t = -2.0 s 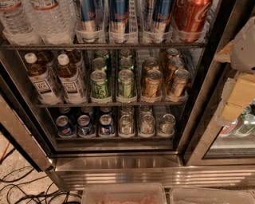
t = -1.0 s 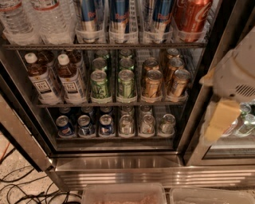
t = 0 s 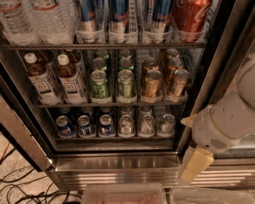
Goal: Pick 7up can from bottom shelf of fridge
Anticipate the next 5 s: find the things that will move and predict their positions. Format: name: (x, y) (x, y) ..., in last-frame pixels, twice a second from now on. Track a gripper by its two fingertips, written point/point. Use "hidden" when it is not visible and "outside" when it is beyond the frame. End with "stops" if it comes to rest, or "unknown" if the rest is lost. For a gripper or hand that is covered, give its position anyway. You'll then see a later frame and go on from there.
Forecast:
robot gripper: (181, 182)/(181, 121) (176, 194)/(185, 129) (178, 198)/(191, 132) (172, 197)/(189, 134) (166, 196)/(187, 135) (150, 184)/(184, 134) (146, 170)/(190, 135) (145, 165)/(191, 133) (143, 160)/(191, 132) (140, 156)/(190, 132) (120, 152)/(170, 120)

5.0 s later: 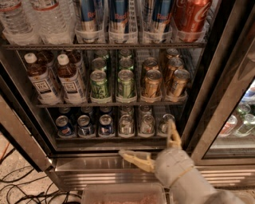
robot gripper: (120, 152)/(170, 120) (108, 152)/(155, 124) (110, 149)/(157, 126) (105, 147)/(151, 128) (109, 142)/(153, 128) (123, 140)/(167, 133) (133, 143)/(178, 139) (134, 142)/(179, 140) (137, 140)/(181, 140) (140, 140)/(180, 141) (143, 140)/(175, 141)

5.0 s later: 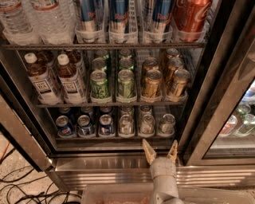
robot gripper: (143, 140)/(175, 141) (145, 139)/(174, 140) (146, 139)/(173, 140) (148, 138)/(172, 139) (151, 137)/(169, 137) (151, 132)/(172, 133) (152, 128)/(174, 130) (154, 126)/(175, 128) (156, 124)/(176, 126) (157, 120)/(176, 123) (157, 116)/(176, 118)

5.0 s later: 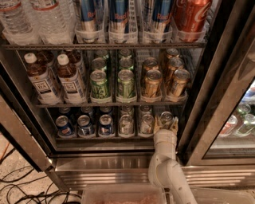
7up can: (165, 122) (165, 122) (166, 123) (168, 121) (169, 122) (172, 131) (169, 143) (161, 147) (156, 147) (152, 146) (147, 142)
robot gripper: (157, 116)/(176, 118) (157, 116)/(175, 118) (158, 116)/(175, 118) (159, 115)/(178, 115) (159, 116)/(180, 115) (161, 128)/(181, 123) (158, 141)/(176, 134) (151, 147)/(167, 137) (146, 150)/(160, 134) (141, 151)/(154, 130) (135, 148)/(148, 124)

